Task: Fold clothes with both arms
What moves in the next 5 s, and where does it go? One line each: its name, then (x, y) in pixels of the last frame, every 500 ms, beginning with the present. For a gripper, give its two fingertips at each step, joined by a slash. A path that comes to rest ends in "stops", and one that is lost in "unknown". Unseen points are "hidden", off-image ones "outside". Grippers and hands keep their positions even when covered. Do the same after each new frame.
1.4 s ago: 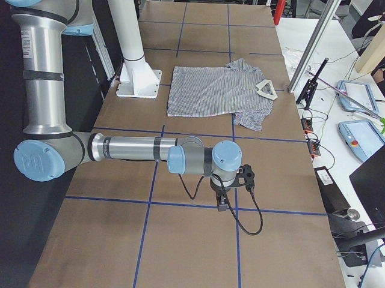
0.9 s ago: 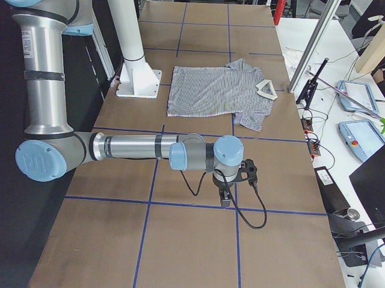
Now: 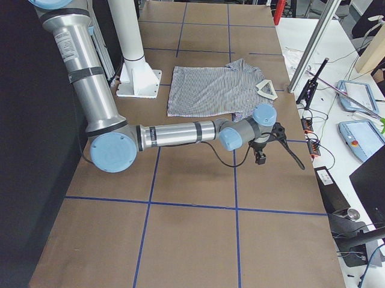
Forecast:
robot's left gripper: outside outside/(237, 3) (243, 2)/(240, 8) stops
robot's right gripper: (250, 145)/(256, 162) (263, 118)/(266, 132) (263, 116)/(267, 128) (261, 119)/(265, 131) (258, 121)/(262, 132) (259, 125)/(261, 131) (259, 127)/(260, 130) (260, 119)/(260, 119) (249, 97)/(249, 98) (253, 93)/(253, 94) (257, 94)/(257, 94)

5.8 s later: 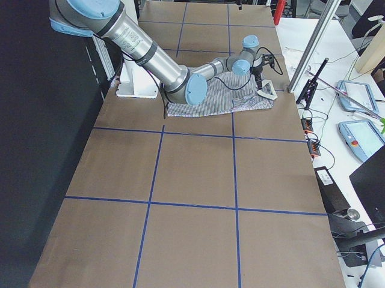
robot's left gripper: (243, 5)/(240, 10) (243, 24)/(242, 29) (240, 45)/(242, 51) (241, 52)/(243, 59) (241, 56)/(243, 62) (241, 57)/(243, 63) (243, 61)/(243, 61) (243, 59)/(243, 59) (244, 60)/(244, 60) (252, 71)/(252, 71) (252, 74)/(253, 75)
robot's right gripper: (258, 79)/(261, 89) (255, 83)/(256, 94) (245, 96)/(251, 107) (242, 101)/(247, 113) (241, 101)/(247, 114) (242, 100)/(247, 113) (242, 100)/(247, 113) (242, 101)/(247, 113) (242, 103)/(247, 116) stops

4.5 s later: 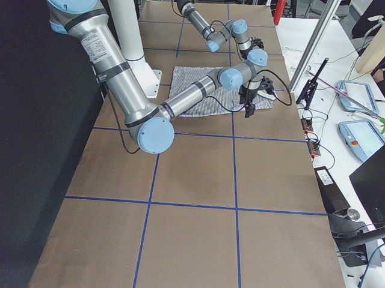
robot's left gripper: (252, 72)/(252, 72) (252, 73)/(253, 75) (245, 68)/(249, 73) (232, 53)/(233, 59) (224, 42)/(224, 48) stops
robot's right gripper: (241, 104)/(246, 117) (241, 105)/(246, 118) (236, 106)/(240, 119) (218, 105)/(219, 119) (192, 103)/(190, 115) (177, 105)/(174, 116) (172, 107)/(169, 117) (171, 108)/(168, 116) stops

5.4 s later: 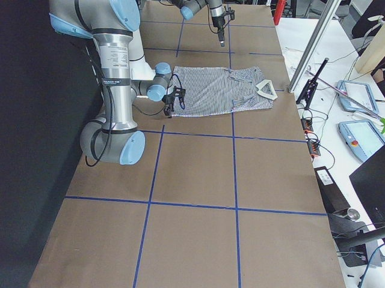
robot's left gripper: (224, 41)/(223, 47) (224, 42)/(223, 47) (213, 45)/(214, 50) (189, 57)/(193, 63) (178, 61)/(182, 68) (176, 62)/(180, 69) (176, 63)/(179, 70) (176, 64)/(179, 70) (176, 67)/(178, 69) (176, 68)/(176, 68) (175, 61)/(175, 62)
robot's right gripper: (172, 113)/(170, 117) (171, 114)/(171, 114) (175, 110)/(174, 110) (177, 105)/(177, 105) (178, 102)/(178, 102) (178, 101)/(178, 102) (179, 100)/(179, 101) (179, 100)/(179, 100) (180, 100)/(180, 100) (180, 100)/(180, 100) (177, 96)/(177, 97)

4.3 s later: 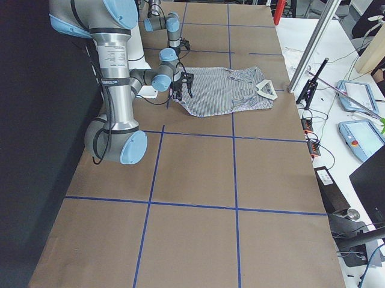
striped polo shirt: (221, 91) (218, 88) (215, 85) (214, 84) (216, 85) (219, 86) (226, 86) (229, 86) stops
robot's left gripper: (176, 67)/(177, 69) (176, 66)/(176, 66) (173, 56)/(173, 56) (167, 46)/(167, 46) (171, 46)/(171, 46) (196, 44)/(196, 44) (216, 48)/(216, 48) (234, 51)/(235, 51) (240, 55)/(240, 55) stops
robot's right gripper: (180, 100)/(180, 100) (180, 99)/(180, 99) (173, 93)/(173, 93) (161, 87)/(161, 88) (175, 88)/(175, 88) (214, 92)/(214, 92) (237, 95)/(237, 95) (251, 98)/(251, 98) (255, 102)/(255, 102) stops

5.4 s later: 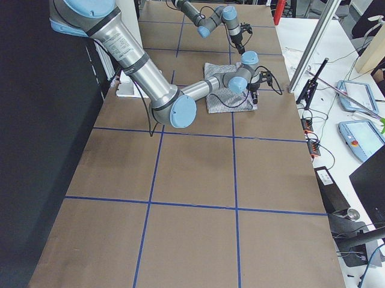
striped polo shirt: (231, 88) (231, 88) (231, 88) (231, 88) (231, 88) (229, 89) (227, 90) (225, 91) (212, 96) (199, 102) (190, 106)
robot's left gripper: (240, 53)/(243, 57) (239, 50)/(243, 56) (236, 46)/(240, 52) (235, 46)/(239, 52) (234, 47)/(239, 53) (234, 47)/(239, 53) (234, 47)/(238, 53) (234, 47)/(238, 53) (231, 50)/(236, 55) (226, 53)/(230, 59) (202, 62)/(207, 67)
robot's right gripper: (254, 97)/(255, 104) (240, 96)/(242, 108) (221, 97)/(220, 109) (214, 103)/(213, 114) (213, 104)/(212, 115) (211, 106)/(210, 113) (209, 109)/(209, 110) (197, 110)/(197, 110) (167, 115)/(167, 115) (156, 113)/(155, 118) (176, 97)/(174, 111)

